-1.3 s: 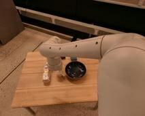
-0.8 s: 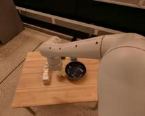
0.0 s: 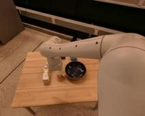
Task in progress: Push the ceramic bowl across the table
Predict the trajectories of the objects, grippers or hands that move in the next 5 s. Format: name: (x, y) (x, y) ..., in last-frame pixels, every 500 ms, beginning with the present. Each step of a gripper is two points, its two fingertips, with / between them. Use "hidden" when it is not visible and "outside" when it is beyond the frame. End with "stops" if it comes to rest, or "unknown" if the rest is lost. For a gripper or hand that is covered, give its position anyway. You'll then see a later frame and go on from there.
robot's right gripper: (50, 76)/(64, 75) (50, 76)/(64, 75) (50, 75)/(64, 73) (51, 65)/(66, 65) (53, 65)/(67, 65) (65, 63)/(79, 65) (72, 66)/(84, 69) (73, 69)/(85, 72) (74, 67)/(85, 70) (72, 66)/(83, 69) (72, 68)/(82, 71)

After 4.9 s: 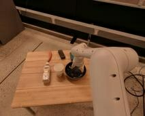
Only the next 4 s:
black ceramic bowl: (76, 71) (79, 70) (85, 69) (93, 71) (101, 76) (106, 79) (115, 83) (119, 91) (114, 95)
robot's right gripper: (72, 68)/(82, 71) (76, 68)/(86, 71) (83, 68)/(94, 71) (90, 70)/(100, 75) (100, 76)/(110, 82) (101, 76)/(112, 82) (102, 71)/(114, 77) stops

